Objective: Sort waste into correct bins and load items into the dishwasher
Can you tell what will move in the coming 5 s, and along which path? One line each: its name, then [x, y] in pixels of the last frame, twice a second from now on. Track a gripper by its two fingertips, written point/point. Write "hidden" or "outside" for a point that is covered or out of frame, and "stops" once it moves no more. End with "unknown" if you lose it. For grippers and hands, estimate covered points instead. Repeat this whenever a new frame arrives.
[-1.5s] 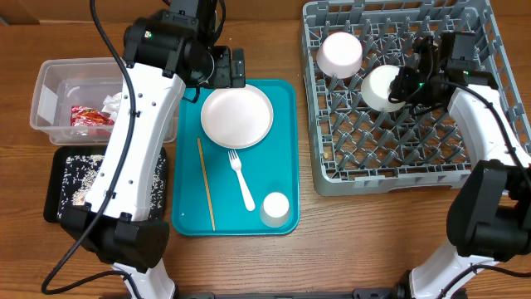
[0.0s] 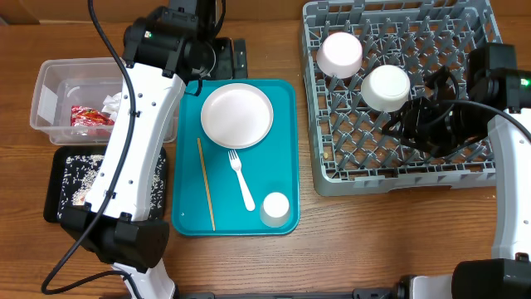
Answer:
robot's left gripper: [195, 67]/[241, 62] [211, 91]/[250, 87] [242, 158]/[277, 163] [250, 194]/[286, 205] [254, 192]/[290, 203] [253, 191]/[290, 203] [248, 187]/[286, 202] [245, 179]/[284, 194] [251, 189]/[289, 204] [255, 194]/[293, 210] [258, 200]/[294, 213]

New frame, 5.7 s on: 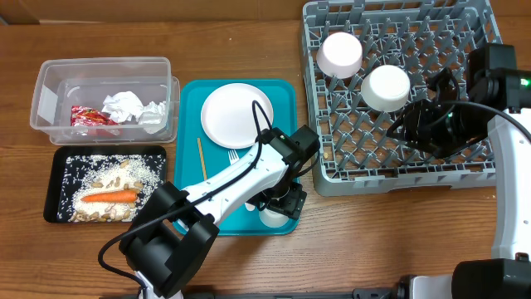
white cup: [274, 210] [274, 211] [269, 198] [273, 162] [261, 108] [262, 93] [265, 92] [265, 94] stops
robot's left gripper: [258, 205]/[290, 216] [261, 206]/[286, 214] [255, 204]/[280, 212] [256, 155]/[282, 162] [245, 105]/[258, 101] [254, 95]/[259, 91] [256, 95]/[262, 92] [256, 96]/[262, 93] stops
robot's right gripper: [387, 135]/[406, 143] [387, 135]/[406, 143] [387, 135]/[406, 143] [387, 135]/[406, 143] [379, 134]/[399, 142] [366, 126]/[380, 130] [353, 130]/[367, 130] [353, 130]/[367, 131] [354, 131]/[368, 131] [345, 124]/[355, 123] [293, 124]/[297, 117]

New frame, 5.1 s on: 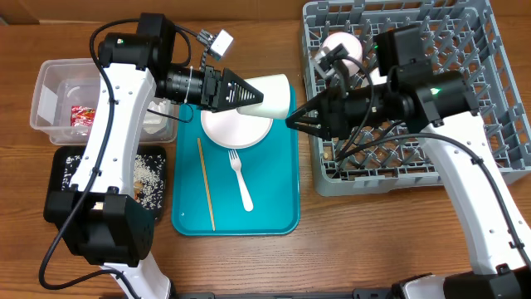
white cup: [265, 97] [265, 97] [262, 102] [261, 108] [261, 108] [261, 108] [260, 109] [257, 112] [255, 114] [247, 121] [225, 148]
robot's left gripper: [255, 100]/[262, 96] [254, 100]/[262, 97] [252, 105]/[261, 101] [251, 112]/[260, 105] [252, 111]/[260, 106] [252, 111]/[260, 106] [252, 112]/[260, 106] [252, 112]/[260, 106] [249, 111]/[257, 105] [248, 106]/[255, 101] [254, 108]/[256, 106]
robot's right gripper: [288, 125]/[293, 118] [285, 119]/[289, 112] [287, 102]/[287, 101] [291, 88]/[291, 88] [286, 88]/[286, 88] [281, 71]/[281, 70] [282, 89]/[282, 89] [285, 103]/[285, 103] [272, 115]/[272, 115] [260, 141]/[260, 141] [251, 143]/[251, 143]

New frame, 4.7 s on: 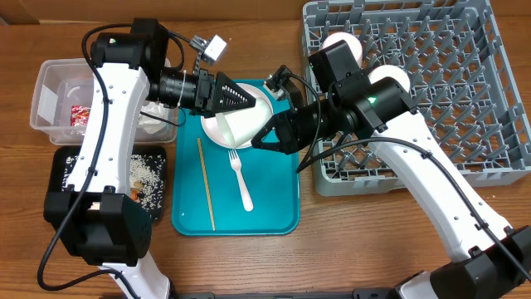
white cup: [244, 123] [218, 163] [198, 209] [196, 216] [196, 217] [197, 217] [199, 217] [202, 217] [207, 217] [212, 217] [213, 218]
white plastic fork: [241, 180] [245, 182] [251, 184] stops
wooden chopstick: [206, 184] [200, 179] [189, 168] stops
robot's left gripper: [248, 106]/[255, 101] [253, 105]/[257, 104] [217, 104]/[228, 102] [166, 121]/[182, 118] [157, 196]/[185, 192] [172, 214]/[199, 208] [176, 220]/[199, 210] [187, 215]/[206, 206] [190, 209]/[205, 202] [196, 203]/[202, 201] [196, 205]/[202, 203]
robot's right gripper: [254, 144]/[255, 144] [253, 142]/[253, 142] [277, 140]/[287, 136] [308, 143]/[336, 138] [318, 146]/[349, 142] stops

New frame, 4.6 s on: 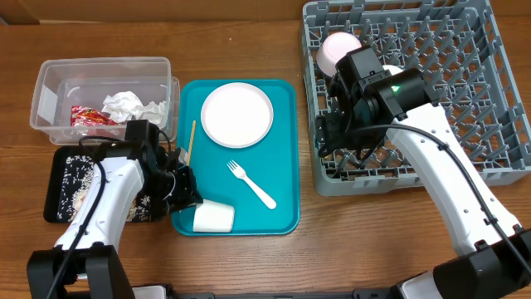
white cup: [213, 217] [213, 219] [214, 220] [214, 219] [215, 210] [219, 161] [229, 101] [238, 94] [240, 94] stops
robot's left gripper: [198, 203]/[201, 201] [192, 211]/[206, 205] [193, 209]/[214, 200] [207, 207]/[220, 202] [220, 205]/[221, 204] [220, 153]/[220, 153] [223, 90]/[223, 90] [231, 95]/[231, 95] [236, 92]/[236, 93] stops
robot's right gripper: [317, 146]/[350, 141] [317, 146]/[350, 141] [317, 146]/[350, 141] [317, 147]/[351, 142] [317, 147]/[351, 142] [328, 136]/[360, 135] [296, 139]/[310, 127] [286, 128]/[289, 96] [282, 121]/[282, 90] [272, 127]/[265, 90] [260, 131]/[253, 91]

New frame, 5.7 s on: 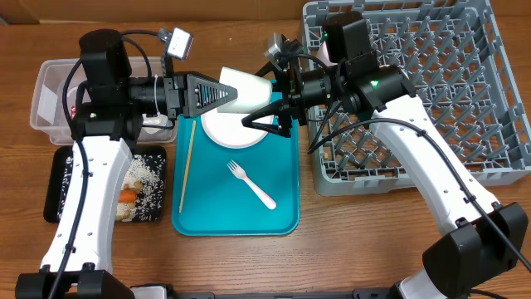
white cup: [245, 92] [244, 93] [243, 91] [241, 90] [245, 90] [263, 81] [319, 73] [368, 91] [370, 102] [371, 113] [373, 125]
robot's left gripper: [236, 92]/[236, 93] [236, 92]/[236, 93] [236, 92]/[236, 93] [236, 92]/[236, 92] [232, 89]/[230, 92] [225, 86]/[223, 88] stops
robot's right gripper: [246, 124]/[245, 88] [246, 115]/[246, 94] [245, 116]/[246, 90] [244, 111]/[244, 89] [246, 111]/[245, 89] [264, 99]/[269, 82] [321, 84]/[340, 84] [359, 100]/[383, 104] [378, 113]/[405, 118] [361, 120]/[387, 125] [359, 130]/[385, 134]

